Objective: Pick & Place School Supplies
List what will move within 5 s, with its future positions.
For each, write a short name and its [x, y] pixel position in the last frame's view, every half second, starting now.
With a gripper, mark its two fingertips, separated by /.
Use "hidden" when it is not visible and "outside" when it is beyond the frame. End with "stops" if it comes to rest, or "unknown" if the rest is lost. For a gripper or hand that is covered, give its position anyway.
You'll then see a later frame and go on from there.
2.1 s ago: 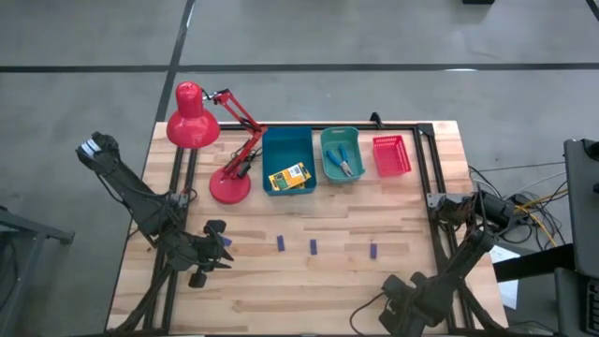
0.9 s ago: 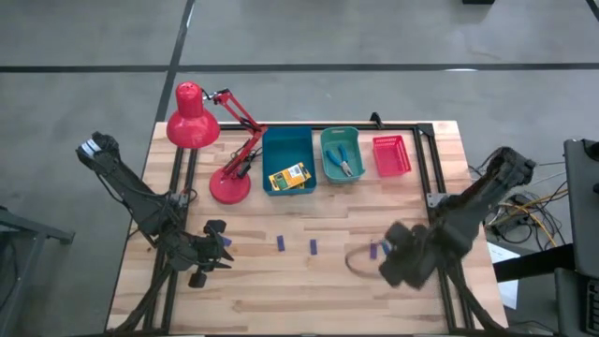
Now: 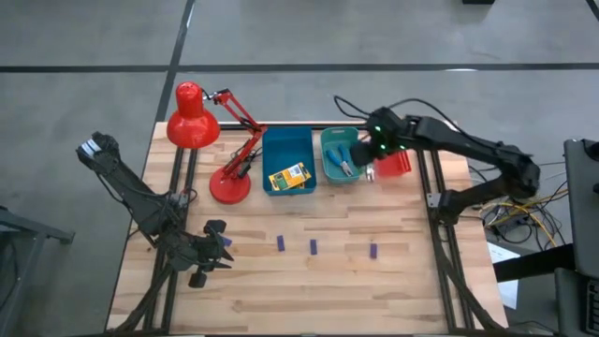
blue-handled pliers: [370, 165] [347, 158] [343, 157] stops
robot's right gripper: [357, 156]/[359, 155] [338, 147]/[340, 147] [334, 150]/[336, 149] [333, 151]/[337, 149] [332, 143]/[336, 141] [346, 157]/[350, 153] [365, 177]/[371, 175] [376, 217]/[382, 214] [379, 242]/[386, 240] [375, 254]/[381, 252] [372, 253]/[378, 252]

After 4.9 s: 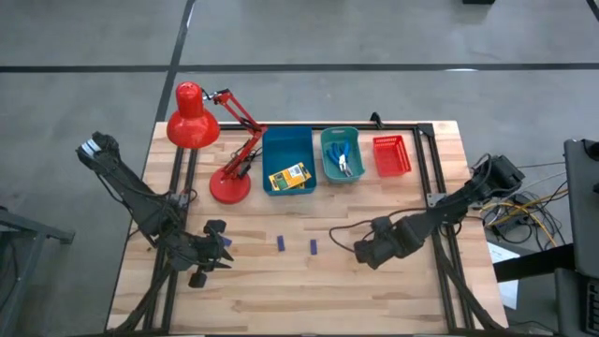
robot's right gripper: [372, 254]/[379, 252] [370, 249]/[376, 249] [367, 251]/[379, 251] [368, 251]/[379, 252] [374, 252]/[379, 252] [374, 251]/[378, 251] [381, 234]/[385, 234] [385, 198]/[388, 198] [390, 162]/[394, 162] [384, 156]/[388, 156] [381, 160]/[386, 160]

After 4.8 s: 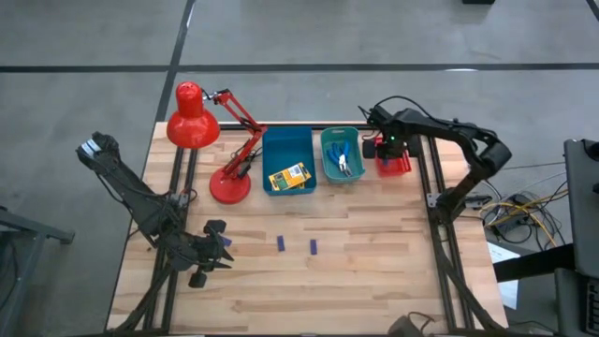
robot's right gripper: [382, 159]/[385, 159] [381, 157]/[387, 157] [377, 149]/[384, 150] [359, 173]/[366, 173] [343, 215]/[350, 214] [313, 233]/[319, 232] [302, 250]/[305, 244] [303, 251]/[305, 244] [308, 253]/[308, 246] [310, 252]/[310, 246] [318, 256]/[318, 250]

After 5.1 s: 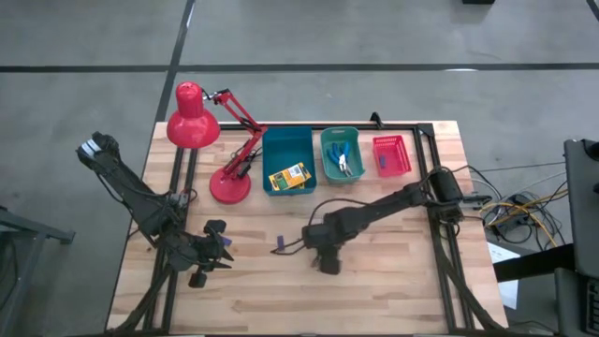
small purple eraser: hidden hidden [325, 249] [325, 249] [325, 249] [325, 249] [325, 249] hidden [342, 250] stops
robot's right gripper: [323, 256]/[324, 251] [330, 254]/[330, 250] [319, 237]/[324, 236] [320, 244]/[328, 244] [320, 251]/[330, 251] [319, 249]/[327, 250] [309, 244]/[317, 244] [317, 251]/[324, 251] [328, 251]/[335, 250] [334, 248]/[340, 245] [335, 248]/[343, 244]

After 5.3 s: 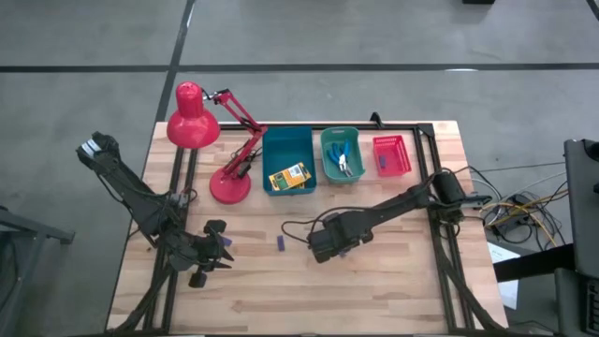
small purple eraser: [342, 250] hidden hidden hidden hidden hidden hidden hidden hidden hidden [388, 153]
robot's right gripper: [335, 250]/[343, 246] [337, 251]/[344, 248] [337, 252]/[343, 249] [339, 252]/[342, 250] [336, 250]/[339, 248] [343, 228]/[347, 225] [368, 199]/[372, 196] [384, 166]/[388, 164] [385, 146]/[390, 146] [387, 155]/[392, 155] [384, 154]/[391, 155]

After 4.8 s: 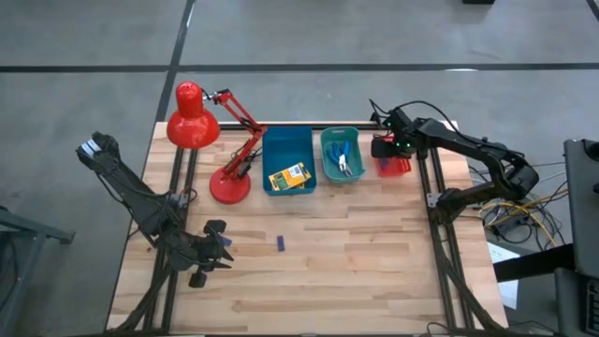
robot's left gripper: [233, 260]/[231, 267] [233, 260]/[231, 267] [233, 260]/[231, 267] [233, 260]/[231, 267] [233, 260]/[231, 267] [233, 260]/[231, 267] [234, 258]/[233, 265] [229, 243]/[233, 243] [225, 236]/[229, 234] [217, 238]/[222, 239] [223, 242]/[224, 248]
robot's right gripper: [385, 155]/[391, 155] [375, 153]/[382, 154] [342, 167]/[347, 164] [317, 208]/[318, 201] [311, 215]/[312, 207] stops

